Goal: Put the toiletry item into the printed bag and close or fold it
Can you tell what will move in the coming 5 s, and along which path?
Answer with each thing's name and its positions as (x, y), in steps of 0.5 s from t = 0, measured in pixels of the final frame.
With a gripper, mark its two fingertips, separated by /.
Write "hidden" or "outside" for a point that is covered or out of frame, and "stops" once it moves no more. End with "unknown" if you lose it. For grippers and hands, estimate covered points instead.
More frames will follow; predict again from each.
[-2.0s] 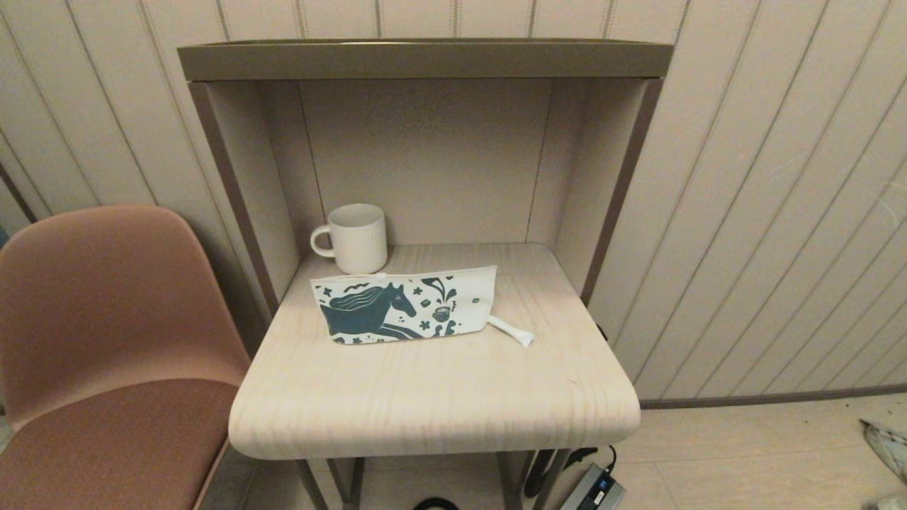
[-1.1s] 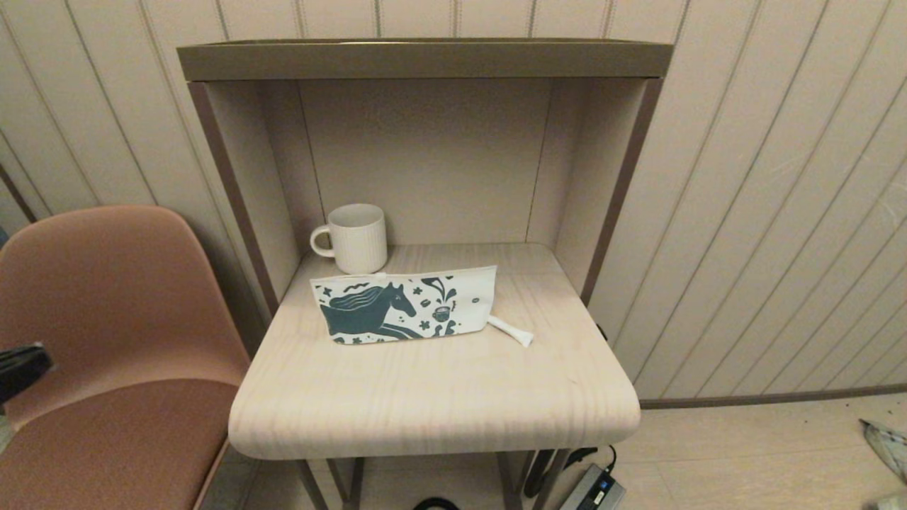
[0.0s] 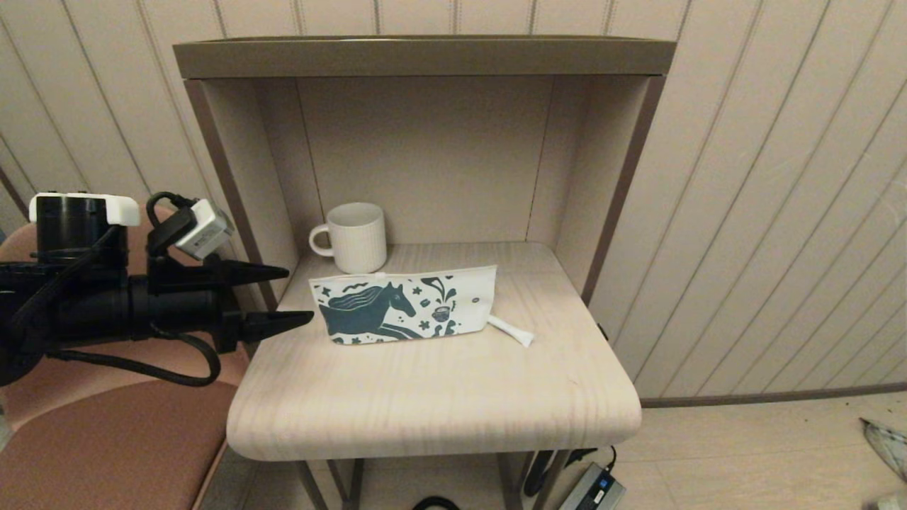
horse-print zip bag: (407, 306) (407, 306) (407, 306) (407, 306) (407, 306) (409, 309) (411, 307) (412, 286) (435, 299) (475, 356) (475, 364)
robot's left gripper: (287, 270)/(312, 310) (301, 277)/(321, 319) (332, 278)/(350, 324) (353, 284)/(371, 333) (355, 283)/(373, 332) (361, 292)/(372, 323) (368, 308)/(368, 309) (362, 283)/(363, 284) (367, 266)/(368, 268) (408, 335)/(408, 338) (404, 345)/(404, 347)
robot's right gripper: outside outside outside outside outside outside outside outside outside outside (729, 275)/(711, 240)

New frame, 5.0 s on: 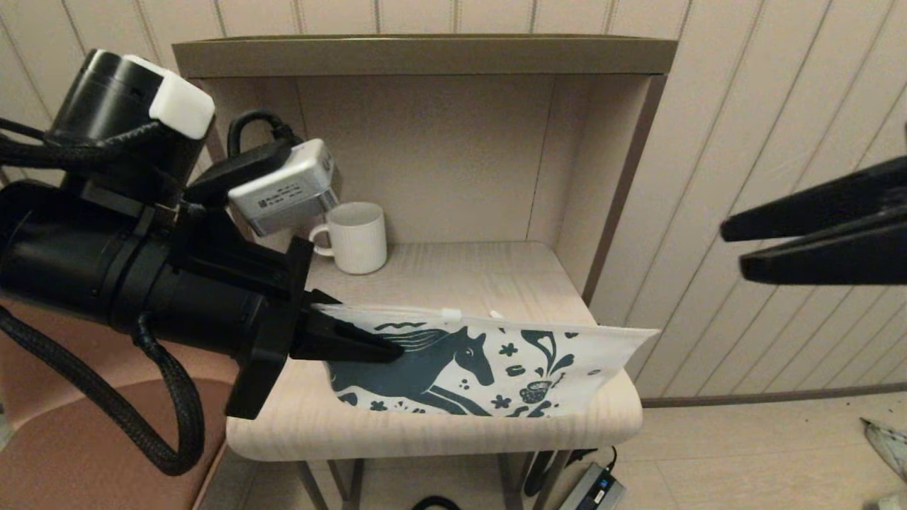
horse-print zip bag: (475, 364) (496, 386) (524, 395) (532, 381) (528, 376) (524, 371) (522, 367) (525, 365) (527, 363) (527, 368) (527, 373)
robot's left gripper: (404, 345)/(404, 347) (432, 368)/(432, 371) (455, 368)/(455, 371) (461, 356)/(462, 359) (457, 352)/(458, 355) (456, 346)/(456, 348) stops
robot's right gripper: (729, 275)/(711, 240) (590, 425)/(555, 288) (518, 378)/(504, 268) (507, 390)/(495, 280) (513, 403)/(498, 288) (517, 414)/(500, 294) (504, 404)/(490, 284) (498, 380)/(490, 299) (494, 333)/(493, 327) (503, 344)/(502, 337) (551, 339)/(550, 333)

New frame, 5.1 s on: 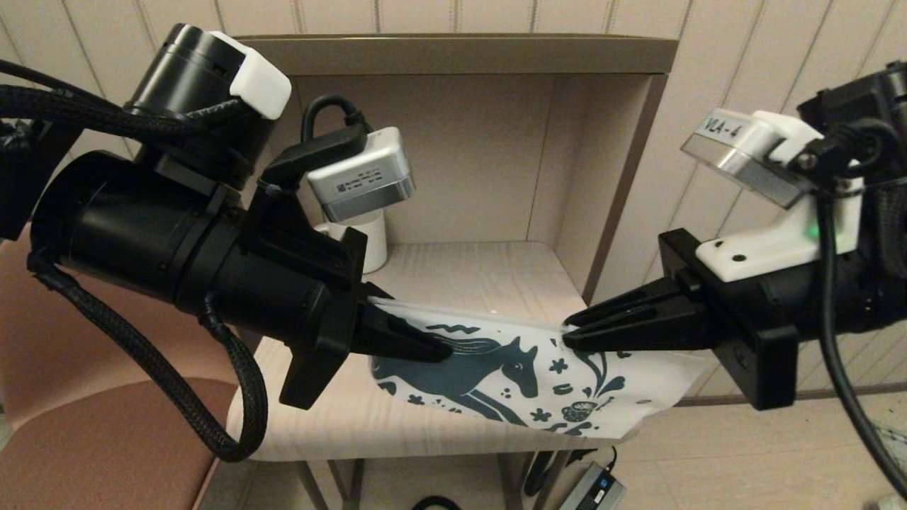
horse-print zip bag: (527, 374) (527, 370) (527, 371) (523, 364) (512, 348) (504, 338) (503, 339) (508, 357) (480, 353) (393, 283) (377, 252)
robot's left gripper: (449, 342)/(449, 345) (441, 336)/(442, 339) (434, 337)/(435, 340) (439, 336)/(440, 339) (443, 333)/(443, 335) (450, 333)/(451, 336) (452, 335)/(452, 337) (453, 335)/(454, 338) (413, 340)/(413, 342) (334, 270)/(335, 271) (331, 250)/(331, 251)
robot's right gripper: (568, 342)/(566, 336) (631, 354)/(629, 347) (675, 346)/(672, 340) (654, 338)/(651, 332) (624, 339)/(622, 333) (599, 328)/(597, 322) (605, 339)/(597, 317) (647, 330)/(624, 269) (699, 301)/(672, 236) (633, 307)/(630, 262) (561, 329)/(581, 291)

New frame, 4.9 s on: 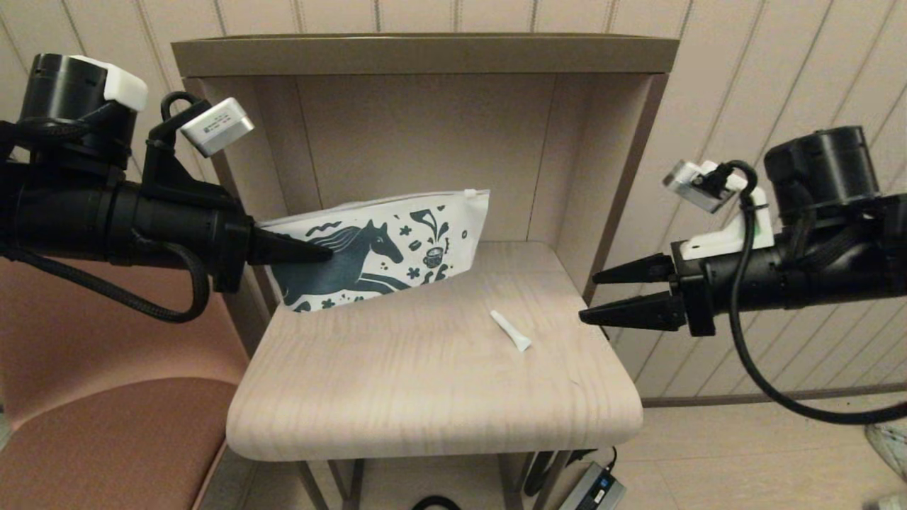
robot's right gripper: (580, 320)/(594, 282) (513, 329)/(551, 294) (497, 323)/(540, 289) (505, 320)/(529, 300) (519, 320)/(521, 318) (508, 335)/(534, 312) (498, 353)/(536, 319) (490, 358)/(534, 321) (487, 360)/(532, 322) (487, 363)/(533, 323) (481, 347)/(527, 309)

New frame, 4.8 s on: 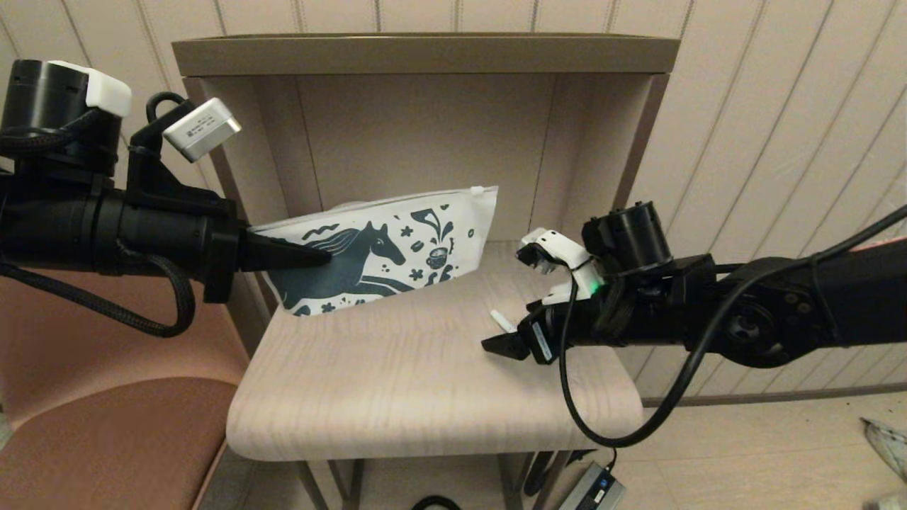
horse-print zip bag: (378, 251) (378, 251) (378, 252) (380, 264) (397, 287) (426, 317) (446, 315) (451, 323) (451, 330) (452, 335) (458, 340)
small white tube: (512, 331) (512, 331) (512, 331) (516, 329) (541, 296) (583, 237) (566, 319) (544, 341) (536, 334) (536, 325) (547, 329)
robot's left gripper: (328, 252)/(329, 253) (328, 252)/(329, 253) (328, 252)/(329, 253) (328, 257)/(329, 258) (346, 292)/(346, 294) (387, 311)/(388, 314) (410, 303)/(411, 305) (412, 314)/(413, 316) (416, 321)/(417, 324) (419, 328)/(420, 331) (418, 330)/(419, 333)
robot's right gripper: (483, 348)/(530, 310) (482, 354)/(527, 316) (494, 344)/(516, 326) (508, 341)/(510, 339) (548, 303)/(550, 301) (585, 227)/(587, 226) (559, 334)/(562, 333) (537, 350)/(540, 349) (521, 335)/(524, 335) (533, 331)/(536, 330) (541, 336)/(544, 335)

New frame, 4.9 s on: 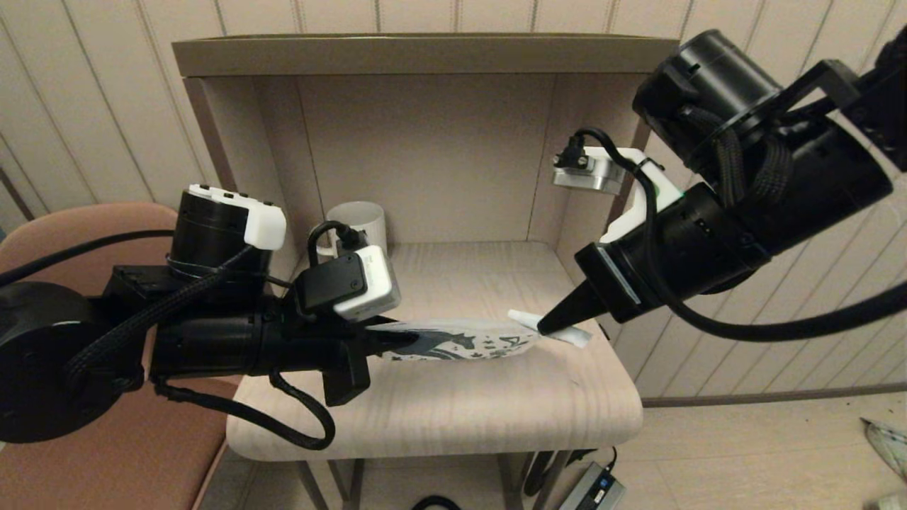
horse-print zip bag: (458, 340) (461, 337) (464, 334) (468, 337) (476, 346) (478, 313) (479, 287) (480, 270) (484, 270) (491, 275) (496, 276)
small white tube: (550, 329) (532, 330) (514, 332) hidden hidden hidden hidden hidden hidden hidden hidden
robot's left gripper: (418, 330)/(419, 333) (418, 330)/(418, 332) (424, 327)/(425, 329) (436, 334)/(437, 336) (437, 339)/(437, 342) (436, 324)/(437, 326) (436, 280)/(438, 281) (435, 274)/(436, 275) (429, 278)/(430, 279) (427, 287)/(428, 288) (433, 286)/(433, 287)
robot's right gripper: (543, 334)/(546, 333) (529, 346)/(532, 345) (508, 342)/(510, 341) (492, 342)/(514, 335) (486, 336)/(532, 319) (574, 327)/(615, 291) (583, 326)/(626, 277) (605, 275)/(622, 255) (641, 245)/(643, 243) (670, 223)/(662, 214) (601, 301)/(589, 266)

